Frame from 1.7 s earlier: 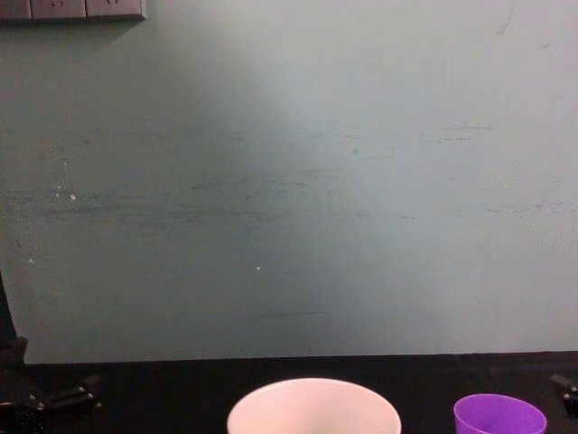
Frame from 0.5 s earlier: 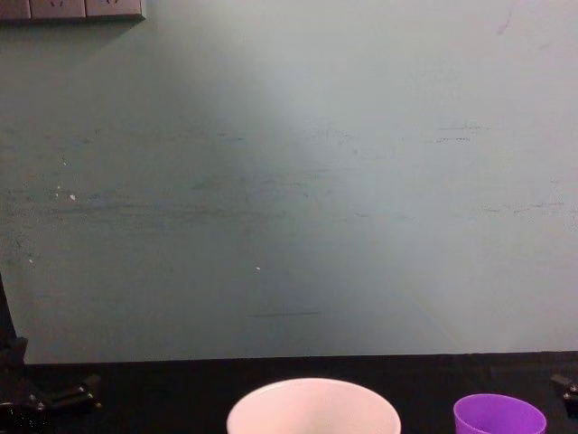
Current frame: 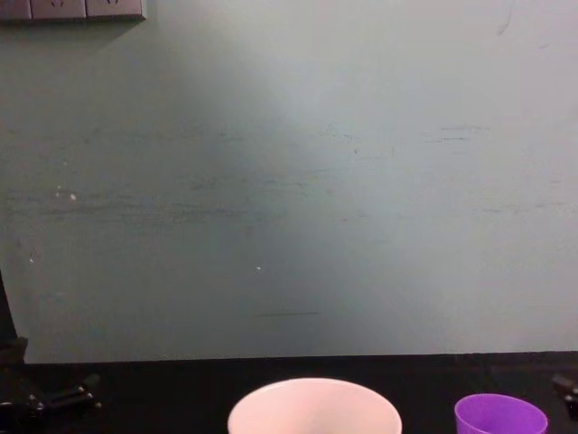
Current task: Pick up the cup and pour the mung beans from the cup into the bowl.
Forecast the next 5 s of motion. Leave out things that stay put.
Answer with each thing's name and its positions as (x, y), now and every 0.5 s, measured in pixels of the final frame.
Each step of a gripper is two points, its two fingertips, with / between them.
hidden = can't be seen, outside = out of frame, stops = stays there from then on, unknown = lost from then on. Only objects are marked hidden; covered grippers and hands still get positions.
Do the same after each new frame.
purple plastic cup: (499, 427) (499, 427) (499, 427) (499, 427) (499, 427) (498, 420) (489, 362) (483, 326) stops
right gripper: (556, 382)/(576, 350) outside outside (479, 432)/(545, 422) (462, 432)/(533, 420) (454, 432)/(524, 414) (445, 362)/(516, 340) (439, 317)/(511, 293) stops

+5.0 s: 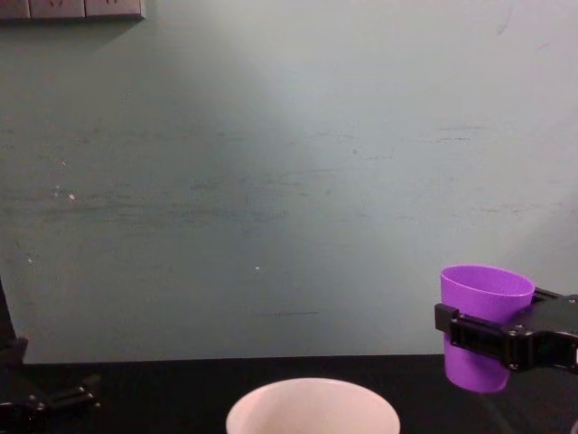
purple plastic cup: (483, 325) (483, 325) (483, 325) (483, 325) (483, 325) (483, 325) (483, 325) (472, 322) (426, 317) (379, 312) (357, 325)
right gripper: (439, 316)/(510, 293) (439, 316)/(510, 293) (439, 316)/(510, 293) (439, 316)/(510, 293) (439, 316)/(510, 293) (439, 316)/(510, 293) (439, 318)/(509, 292) (432, 329)/(495, 285) (395, 336)/(444, 281) (359, 344)/(393, 277) (343, 361)/(358, 287)

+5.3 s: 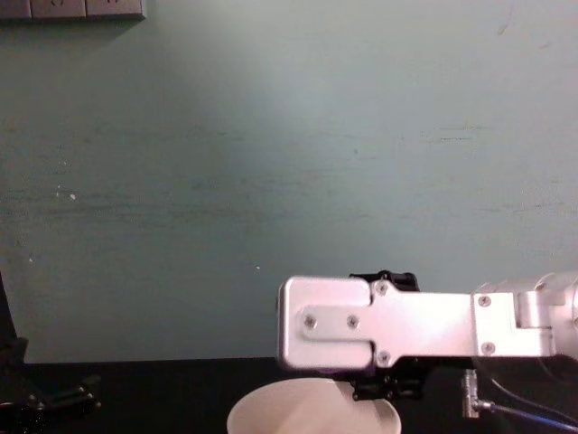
purple plastic cup: (346, 332) (341, 344) (340, 347) (338, 358) (338, 358) (339, 359) (340, 359) (341, 359) (341, 356) (338, 354) (335, 353)
mung beans: hidden hidden (343, 369) (336, 384) (333, 386) (331, 388) (330, 391) (330, 391) (331, 388) hidden hidden
right gripper: (335, 371)/(338, 293) (337, 383)/(322, 314) (341, 384)/(317, 316) (346, 395)/(311, 326) (348, 395)/(310, 326) (349, 396)/(309, 327) (350, 397)/(309, 328) (352, 397)/(309, 328) (352, 394)/(308, 325) (351, 391)/(302, 327) (349, 387)/(293, 332)

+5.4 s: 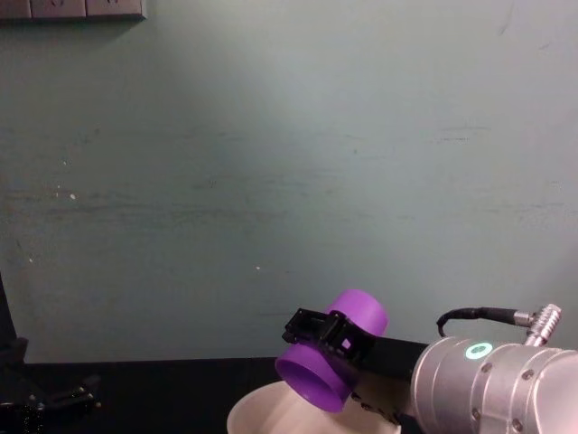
purple plastic cup: (332, 352) (379, 304) (425, 257) (471, 281) (477, 284) (474, 321) (470, 367) (466, 406) (464, 416) stops
right gripper: (347, 384)/(285, 335) (370, 333)/(366, 278) (394, 282)/(447, 222) (428, 284)/(496, 246) (433, 285)/(502, 249) (430, 324)/(500, 290) (428, 373)/(497, 343) (424, 411)/(493, 382) (430, 388)/(497, 353) (481, 319)/(546, 287) (531, 362)/(569, 330)

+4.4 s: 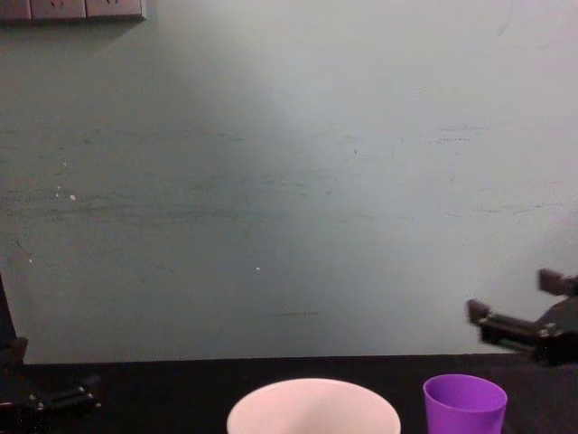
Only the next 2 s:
right gripper: (471, 310)/(542, 278) (521, 354)/(564, 321) (551, 380)/(576, 347) stops

